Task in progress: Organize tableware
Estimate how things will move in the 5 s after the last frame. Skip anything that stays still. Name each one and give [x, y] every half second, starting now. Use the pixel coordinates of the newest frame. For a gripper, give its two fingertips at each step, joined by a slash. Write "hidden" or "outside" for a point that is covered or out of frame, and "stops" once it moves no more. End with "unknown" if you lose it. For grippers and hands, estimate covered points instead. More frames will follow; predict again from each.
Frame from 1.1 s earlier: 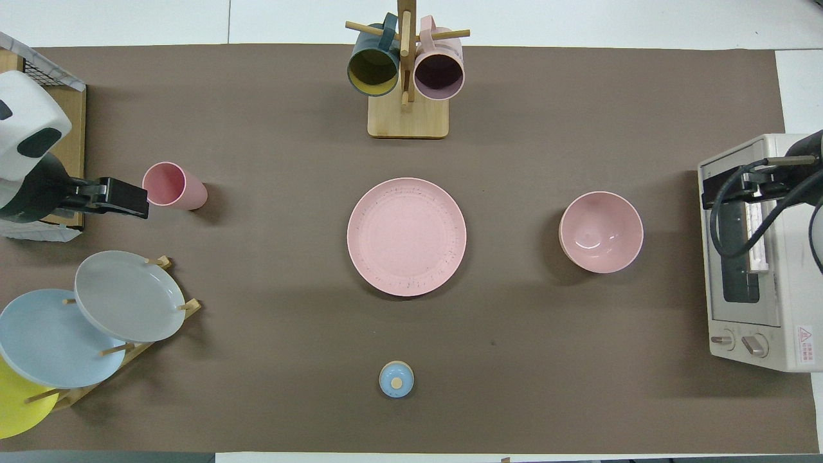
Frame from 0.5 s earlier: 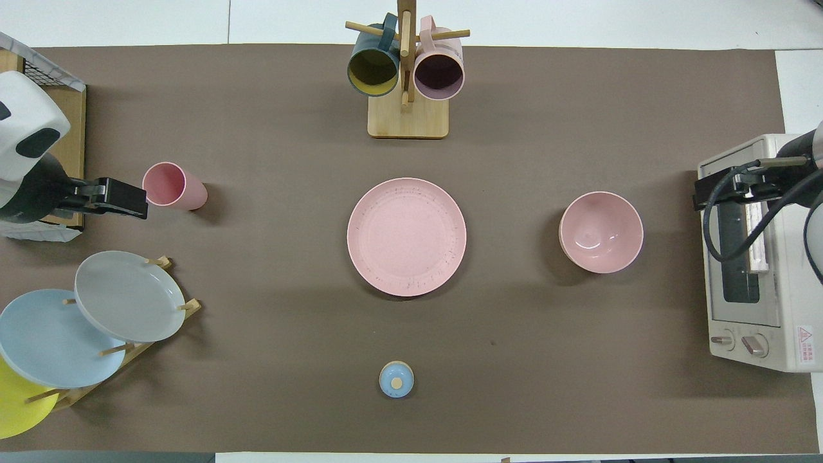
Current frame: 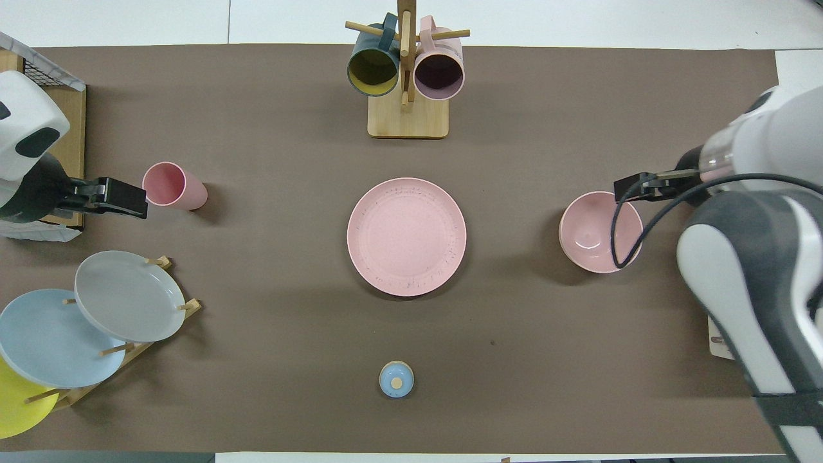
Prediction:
pink bowl: [601, 232] [601, 232] [601, 232] [601, 232] [597, 221] [479, 229] [425, 216] [404, 235] stops
robot's left gripper: [137, 209]/[67, 209] [141, 203]/[70, 206] [173, 198]/[112, 201] [169, 197]/[106, 201] [167, 197]/[103, 201] [165, 181]/[105, 187] [193, 164]/[143, 171] [203, 166]/[154, 172] [205, 171]/[163, 177] [195, 180]/[185, 181] [182, 166]/[179, 166]
robot's right gripper: [677, 193]/[619, 196] [581, 199]/[531, 204] [580, 220]/[533, 228] [564, 229]/[543, 233] [558, 229]/[555, 230] [435, 238]/[432, 238] [386, 220]/[384, 220] [362, 240]/[360, 240] [374, 233]/[360, 233] [438, 193]/[383, 193] [641, 170]/[571, 173]

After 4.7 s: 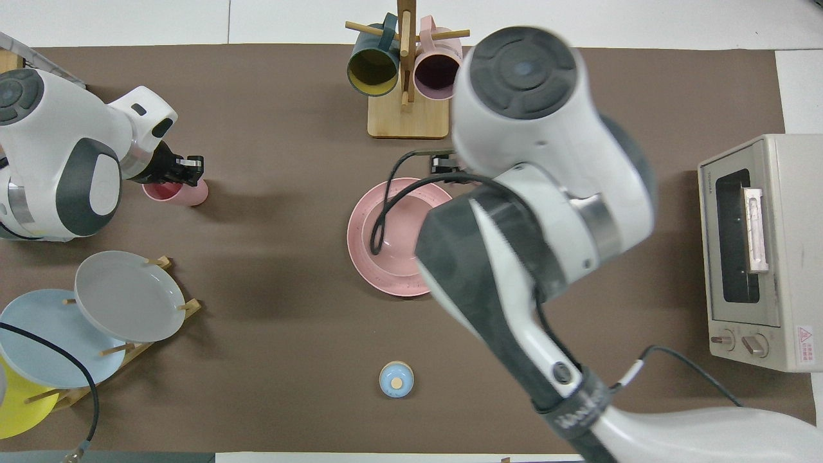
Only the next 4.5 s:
pink cup: [175, 183] [162, 170] [289, 198] [391, 220] hidden hidden hidden [401, 232] stops
robot's left gripper: [190, 178]/[187, 179] [181, 159]/[178, 159] [347, 174]/[344, 176] [405, 209]/[402, 210] [415, 219]/[412, 220] [414, 220]/[411, 221] [424, 207]/[392, 220] [295, 160]/[236, 184] [129, 196]/[57, 209] [128, 216]/[58, 229]
robot's right gripper: [505, 181]/[444, 181] [713, 172]/[640, 177] [721, 199]/[653, 206] [731, 201]/[665, 206] [736, 203]/[670, 207] [766, 207]/[699, 209] [768, 208]/[700, 210] [785, 207]/[716, 207] stops

